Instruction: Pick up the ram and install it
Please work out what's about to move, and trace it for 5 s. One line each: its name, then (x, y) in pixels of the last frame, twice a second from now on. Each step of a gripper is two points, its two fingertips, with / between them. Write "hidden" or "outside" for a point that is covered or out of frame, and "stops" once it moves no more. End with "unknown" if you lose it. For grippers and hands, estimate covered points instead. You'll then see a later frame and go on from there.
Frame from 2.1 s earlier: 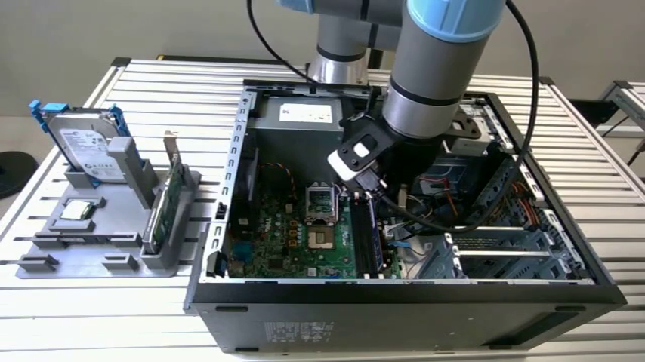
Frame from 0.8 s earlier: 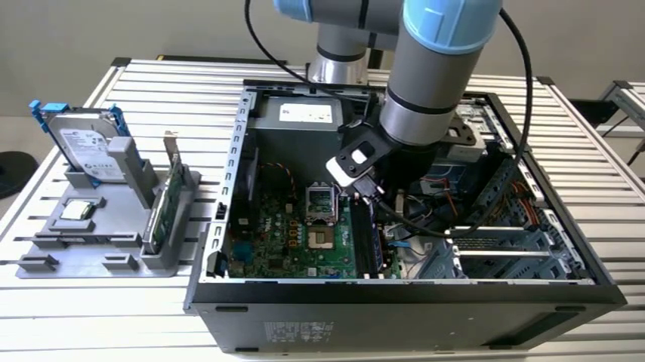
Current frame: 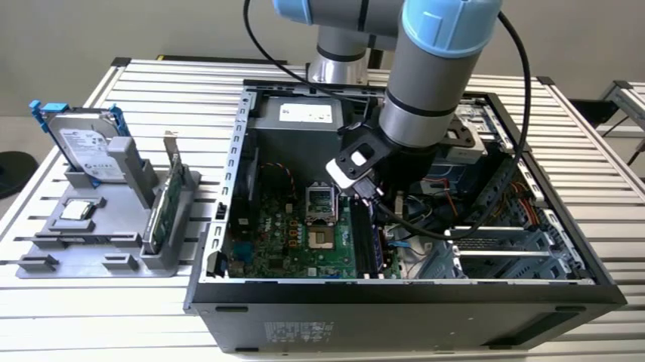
gripper: (379, 222)/(379, 222) (379, 222)/(379, 222) (379, 222)/(379, 222) (378, 222)/(378, 222) (378, 223)/(378, 223) (378, 224)/(378, 224) (378, 223)/(378, 223) (380, 218)/(380, 218) (382, 212)/(382, 212) (385, 203)/(385, 203) (387, 197)/(387, 197)

